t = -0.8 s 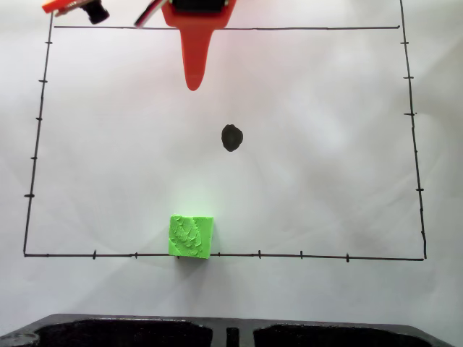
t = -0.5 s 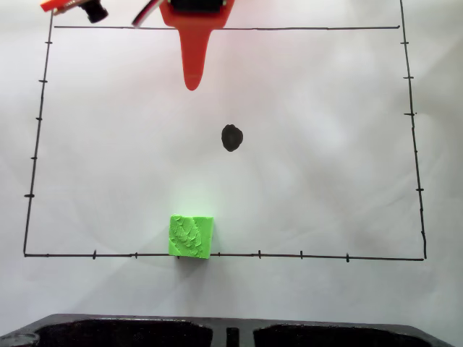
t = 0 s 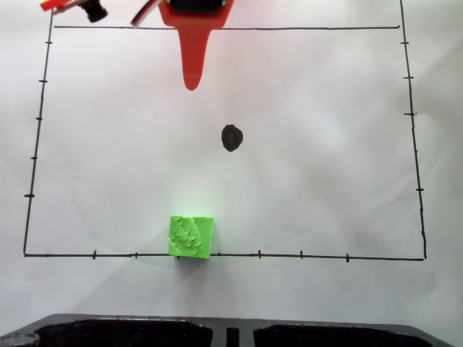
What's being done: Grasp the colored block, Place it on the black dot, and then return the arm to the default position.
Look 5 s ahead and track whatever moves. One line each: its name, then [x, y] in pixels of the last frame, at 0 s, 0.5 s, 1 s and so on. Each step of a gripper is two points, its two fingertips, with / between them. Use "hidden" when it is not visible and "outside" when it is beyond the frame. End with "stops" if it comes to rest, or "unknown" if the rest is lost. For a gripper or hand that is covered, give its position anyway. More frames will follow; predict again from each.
green block: [191, 237] [191, 237] [191, 237] [191, 237] [191, 237] [191, 237] [192, 236] [194, 223] [218, 183] [228, 145] [225, 134]
gripper: [189, 93]/[189, 93] [169, 108]/[169, 108] [168, 165]/[168, 165] [182, 208]/[171, 251] [186, 209]/[173, 261] [192, 222]/[180, 272] [199, 220]/[190, 266] [198, 217]/[193, 238] [227, 177]/[223, 200] [230, 134]/[228, 155] [229, 123]/[228, 144]

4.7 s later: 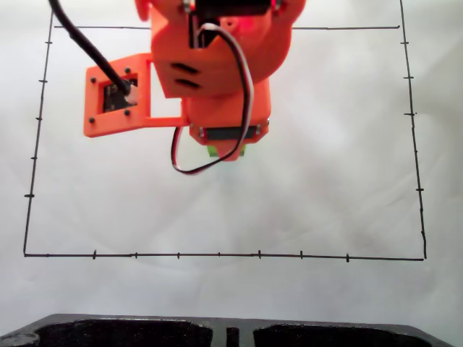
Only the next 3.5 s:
gripper: [229, 126]/[228, 146] [229, 123]/[228, 156] [234, 98]/[237, 160] [213, 51]/[215, 77] [185, 23]/[185, 23] [193, 57]/[193, 57] [196, 89]/[196, 89] [192, 92]/[192, 92]

